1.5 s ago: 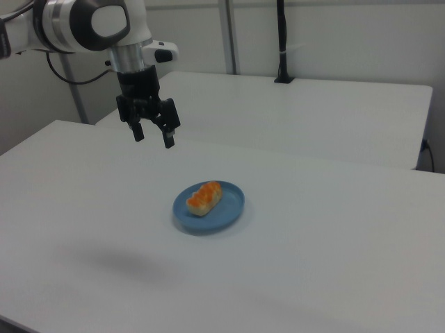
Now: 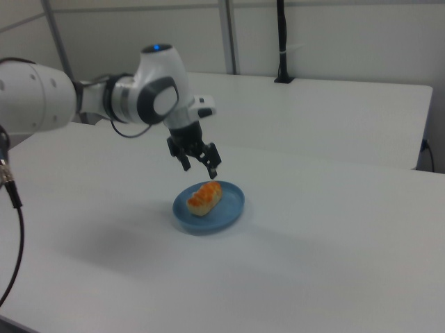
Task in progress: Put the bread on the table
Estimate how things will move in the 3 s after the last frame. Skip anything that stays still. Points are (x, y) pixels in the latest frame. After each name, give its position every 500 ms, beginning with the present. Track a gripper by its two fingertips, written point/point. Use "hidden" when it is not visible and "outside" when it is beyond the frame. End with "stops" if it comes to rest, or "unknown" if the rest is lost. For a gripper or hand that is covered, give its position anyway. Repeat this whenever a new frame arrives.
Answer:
orange-topped bread roll: (204, 198) (204, 197) (204, 197) (173, 194) (133, 192) (110, 191) (111, 192)
gripper: (213, 177)/(189, 170) (215, 195)/(193, 189) (211, 198)/(200, 195) (196, 173)/(184, 171) (129, 174)/(117, 172) (117, 188)/(99, 185) (127, 162)/(106, 157)

